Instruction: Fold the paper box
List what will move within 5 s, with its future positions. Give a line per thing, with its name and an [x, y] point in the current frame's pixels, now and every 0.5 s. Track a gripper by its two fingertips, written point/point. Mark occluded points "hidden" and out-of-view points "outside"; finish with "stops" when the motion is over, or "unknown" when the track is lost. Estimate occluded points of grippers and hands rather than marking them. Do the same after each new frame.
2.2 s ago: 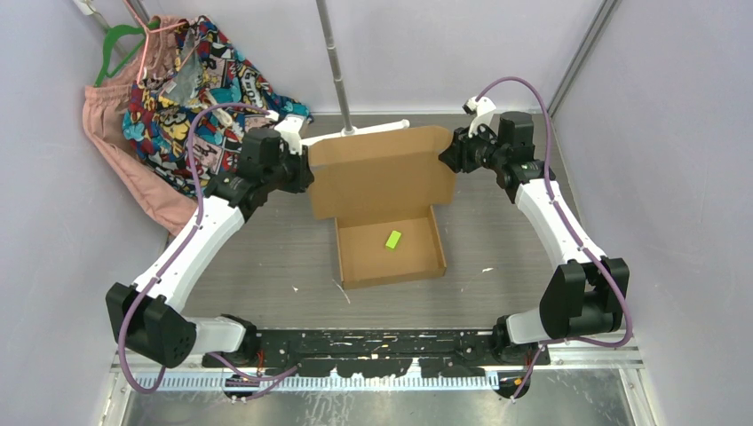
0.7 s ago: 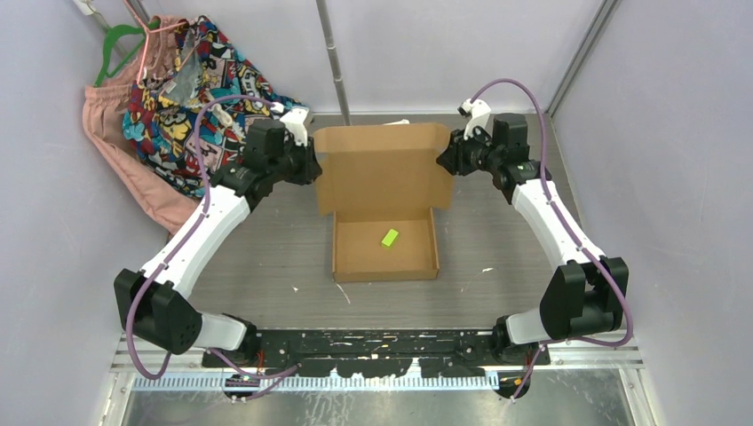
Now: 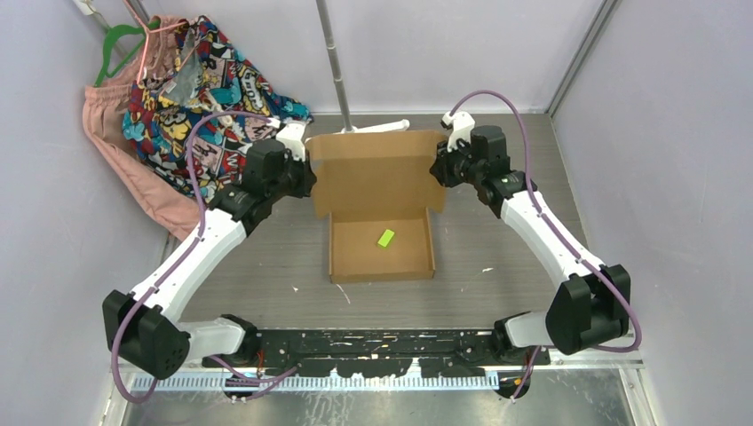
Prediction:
robot's left gripper: [313, 176]/[315, 177] [308, 171]/[314, 172] [305, 169]/[316, 171] [305, 164]/[316, 166] [307, 164]/[317, 166] [300, 152]/[319, 158] [298, 148]/[315, 155] [307, 154]/[318, 160] [308, 158]/[315, 161] stops

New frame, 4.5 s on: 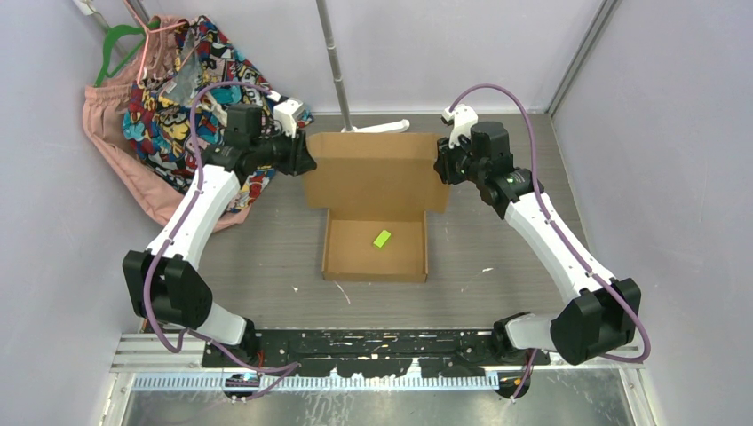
brown cardboard box: [376, 205] [376, 205] [375, 205] [376, 205] [377, 205] [378, 203] [378, 192] [378, 182] [375, 176] [371, 171] [369, 167]
small green block: [382, 238] [382, 238] [381, 238] [381, 238] [381, 238] [381, 236] [383, 225] [384, 215] [384, 209] [381, 205] [376, 202]
robot's left gripper: [309, 161]/[315, 164] [311, 161]/[315, 162] [312, 161]/[315, 162] [315, 159]/[318, 160] [319, 166]/[323, 167] [323, 168]/[328, 169] [319, 165]/[324, 166] [317, 148]/[322, 149] [313, 133]/[326, 135] [292, 132]/[303, 134] [302, 135]/[312, 138]
robot's right gripper: [435, 166]/[443, 163] [435, 166]/[443, 163] [439, 165]/[442, 164] [438, 165]/[440, 164] [437, 165]/[438, 165] [438, 165]/[439, 164] [436, 156]/[437, 156] [433, 141]/[434, 141] [430, 136]/[431, 136] stops

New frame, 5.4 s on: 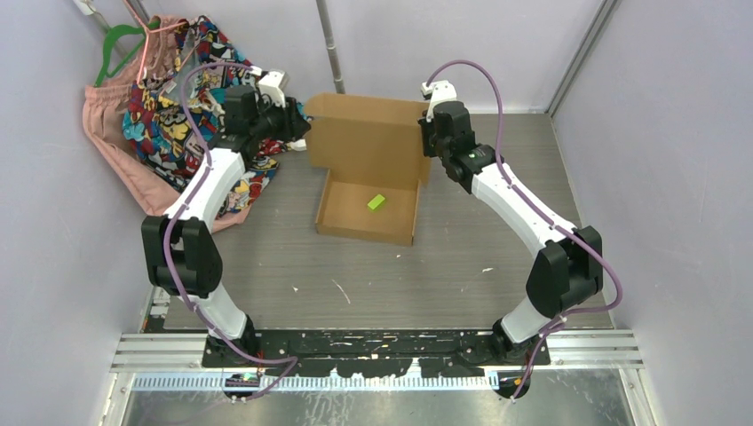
brown cardboard box: [368, 167] [369, 167] [369, 166] [369, 166] [369, 165] [367, 164] [370, 166] [371, 170] [372, 176] [373, 180] [377, 180]
robot's left gripper: [299, 122]/[309, 125] [309, 116]/[317, 119] [311, 118]/[317, 120] [310, 120]/[318, 123] [312, 122]/[316, 123] [313, 123]/[317, 125] [319, 131]/[323, 132] [320, 137]/[325, 138] [319, 149]/[324, 150] [321, 155]/[326, 156] [327, 156]/[332, 157]

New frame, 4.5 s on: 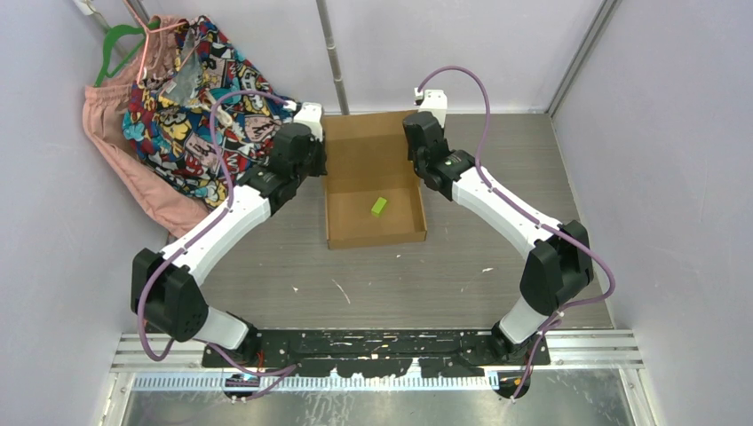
brown cardboard box: [373, 180] [377, 180] [380, 187] [378, 196] stops
small green block: [379, 206] [382, 199] [380, 186] [379, 181] hidden hidden hidden hidden hidden hidden hidden
robot's left gripper: [321, 155]/[326, 155] [328, 158]/[332, 159] [330, 179]/[335, 179] [332, 193]/[337, 194] [330, 207]/[335, 208] [335, 213]/[344, 215] [333, 216]/[342, 218] [329, 217]/[340, 220] [314, 224]/[327, 227] [319, 183]/[336, 186] [328, 202]/[343, 205]
robot's right gripper: [421, 142]/[422, 142] [424, 144]/[425, 144] [425, 162]/[426, 162] [427, 182]/[427, 182] [425, 199]/[426, 199] [415, 212]/[421, 211] [419, 217]/[426, 217] [396, 182]/[414, 180] [391, 181]/[408, 179] [392, 193]/[408, 191] [393, 200]/[409, 198]

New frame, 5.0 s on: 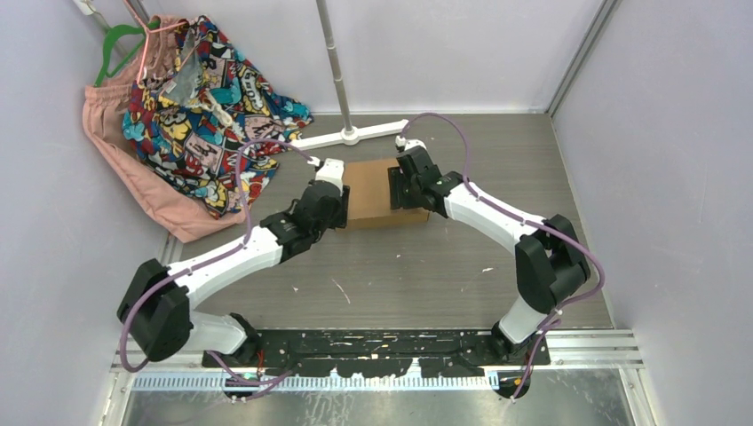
robot's left gripper: [329, 204]/[344, 206] [334, 217]/[348, 220] [332, 213]/[346, 215] [331, 213]/[345, 216] [332, 218]/[346, 220] [307, 203]/[322, 203] [288, 209]/[313, 205] [299, 211]/[323, 206] [312, 210]/[333, 205] [330, 216]/[348, 214] [334, 222]/[352, 219]
robot's right gripper: [393, 201]/[409, 199] [393, 209]/[408, 207] [397, 206]/[413, 205] [415, 206]/[432, 206] [417, 209]/[434, 208] [441, 201]/[459, 203] [436, 181]/[464, 189] [427, 186]/[448, 195] [422, 191]/[440, 201] [418, 193]/[434, 202] [415, 193]/[433, 202]

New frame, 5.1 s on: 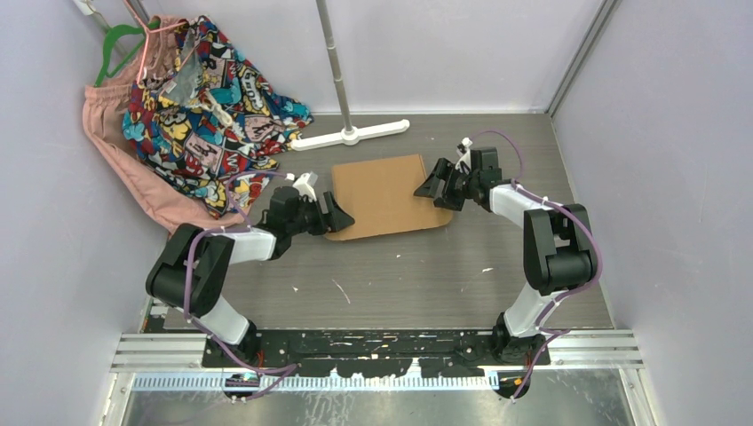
robot's left gripper: [334, 221]/[352, 219] [334, 217]/[352, 215] [335, 215]/[354, 212] [335, 216]/[354, 213] [334, 216]/[353, 213] [332, 214]/[351, 211] [330, 209]/[350, 204] [328, 206]/[349, 200] stops

